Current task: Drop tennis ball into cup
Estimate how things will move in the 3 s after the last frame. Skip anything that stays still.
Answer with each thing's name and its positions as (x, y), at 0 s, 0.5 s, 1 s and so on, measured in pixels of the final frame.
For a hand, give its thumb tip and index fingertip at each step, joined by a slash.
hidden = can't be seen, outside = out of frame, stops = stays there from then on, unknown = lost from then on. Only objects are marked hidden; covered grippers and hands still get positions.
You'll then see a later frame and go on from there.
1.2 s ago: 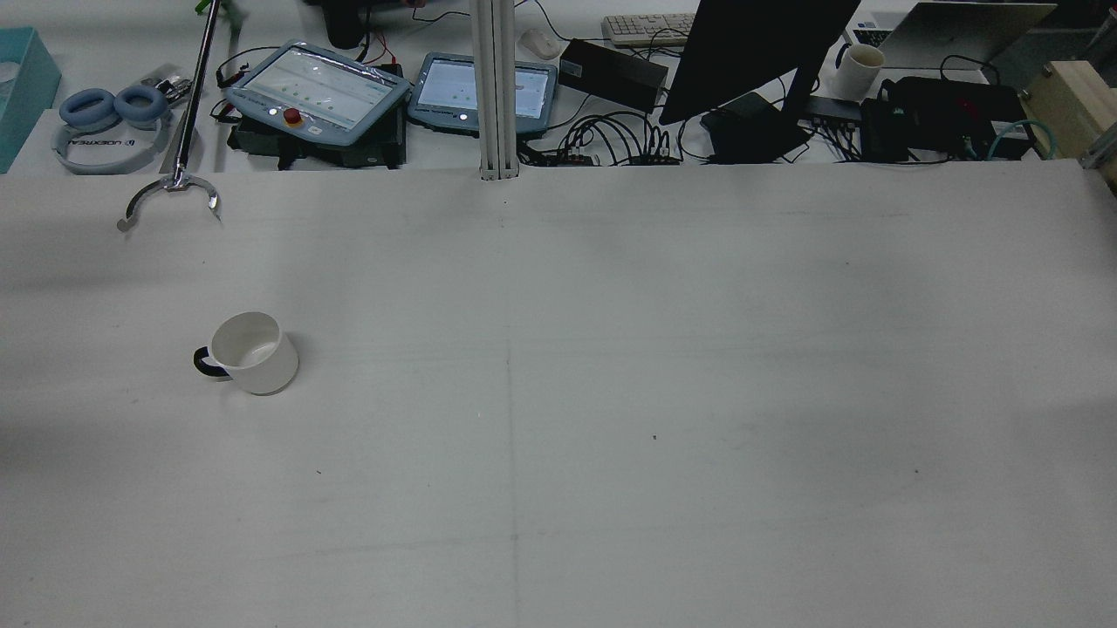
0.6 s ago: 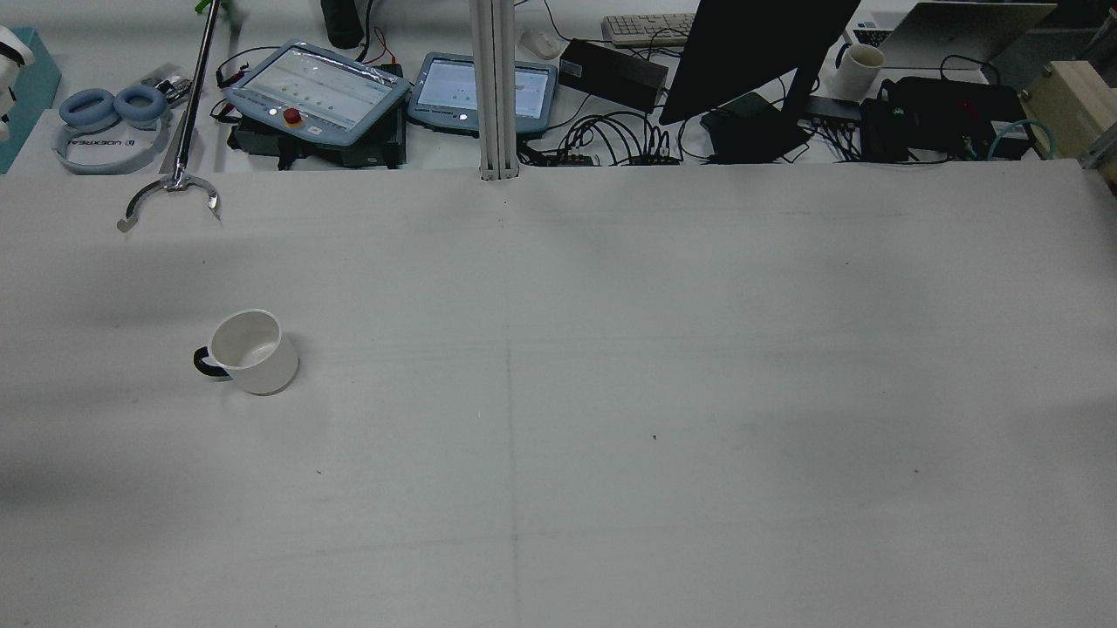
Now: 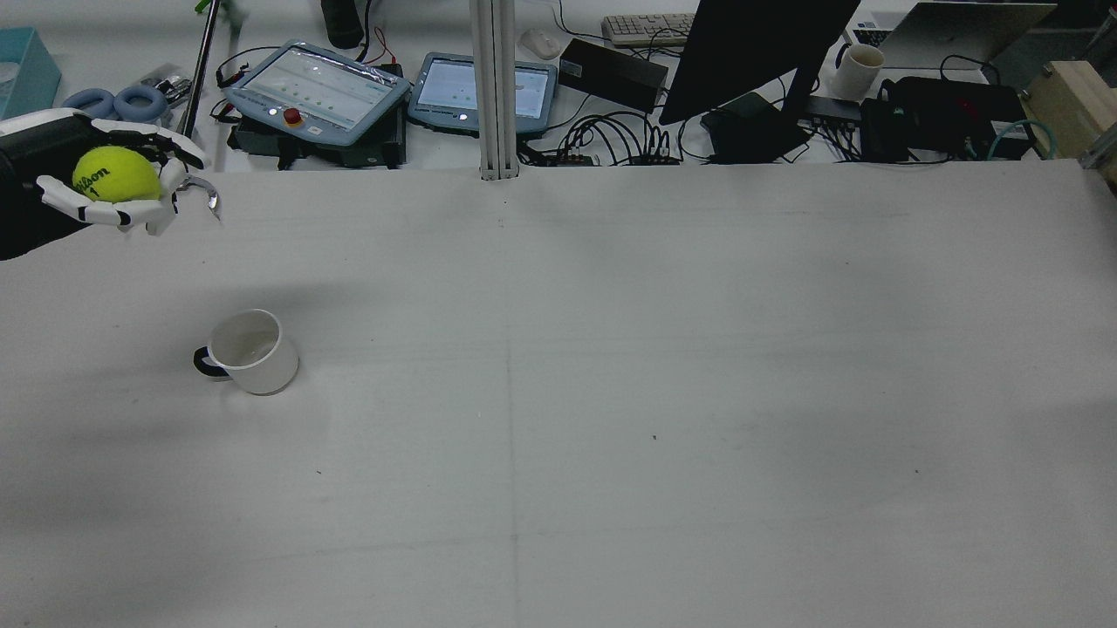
yellow tennis ball: (115, 180) (151, 217) (187, 255) (201, 273) (206, 277) (241, 325) (254, 348)
black and white robot hand: (171, 209)/(204, 164) (199, 244)/(235, 199) (228, 278)/(266, 234) (239, 311)/(280, 232) (231, 322)/(270, 208) (235, 313)/(263, 202) (204, 259)/(225, 150)

